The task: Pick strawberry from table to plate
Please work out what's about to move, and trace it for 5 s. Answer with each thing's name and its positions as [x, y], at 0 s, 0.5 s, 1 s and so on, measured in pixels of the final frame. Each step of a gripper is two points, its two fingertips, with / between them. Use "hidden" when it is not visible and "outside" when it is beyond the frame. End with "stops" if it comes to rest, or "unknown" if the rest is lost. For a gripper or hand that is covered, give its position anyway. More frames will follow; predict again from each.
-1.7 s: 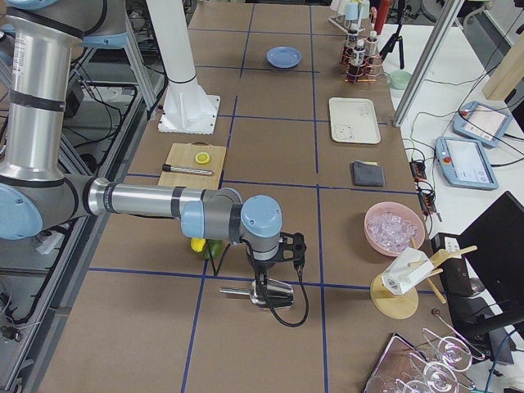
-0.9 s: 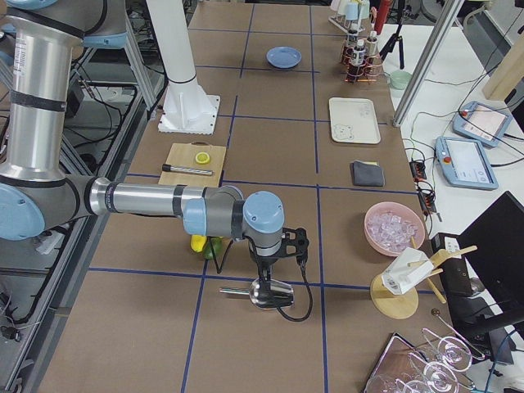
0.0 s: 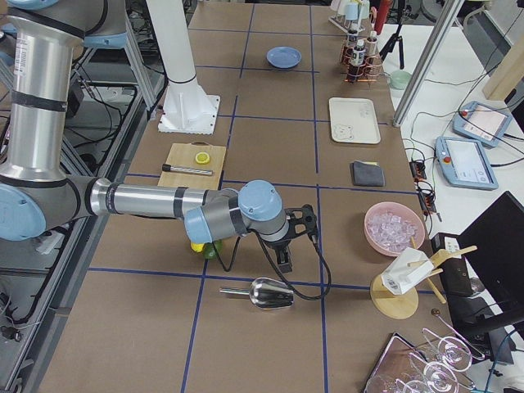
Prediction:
blue plate: [283, 57] [283, 57] [283, 57] [283, 57] [283, 57] [284, 59] [286, 61] [285, 69] [281, 86] [277, 104] [275, 114]
robot's left gripper: outside outside/[303, 0] [302, 16]/[293, 21] [289, 35]/[285, 39] [281, 48]/[279, 51] [279, 52]/[278, 54] [280, 54]/[280, 54] [289, 61]/[289, 61] [283, 91]/[283, 91] [276, 103]/[276, 103] [275, 104]/[275, 105]

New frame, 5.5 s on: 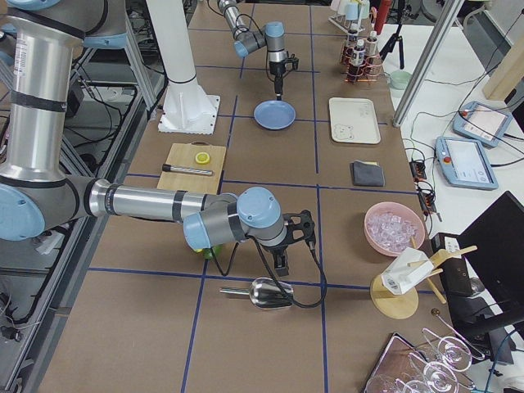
robot's left gripper: [278, 97]/[277, 101] [306, 56]/[300, 64] [322, 3]/[316, 12] outside outside stops
robot's right gripper: [281, 238]/[286, 267] [286, 228]/[293, 256] [285, 222]/[293, 249] [282, 216]/[291, 243] [283, 211]/[290, 237] [283, 198]/[286, 221] [276, 191]/[278, 211] [272, 198]/[273, 218] [270, 202]/[272, 220] [268, 205]/[270, 220] [269, 209]/[270, 221]

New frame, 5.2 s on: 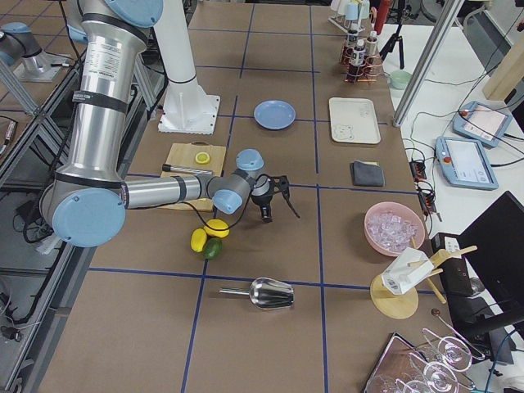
robot's right gripper: [269, 211]/[270, 222] [270, 208]/[271, 215] [287, 162]/[288, 168] [287, 114]/[287, 119] [282, 111]/[282, 115] [278, 115]/[278, 119] [279, 113]/[279, 120] [305, 118]/[307, 131] [317, 176]/[327, 195] [292, 250]/[298, 276] [281, 257]/[284, 285]

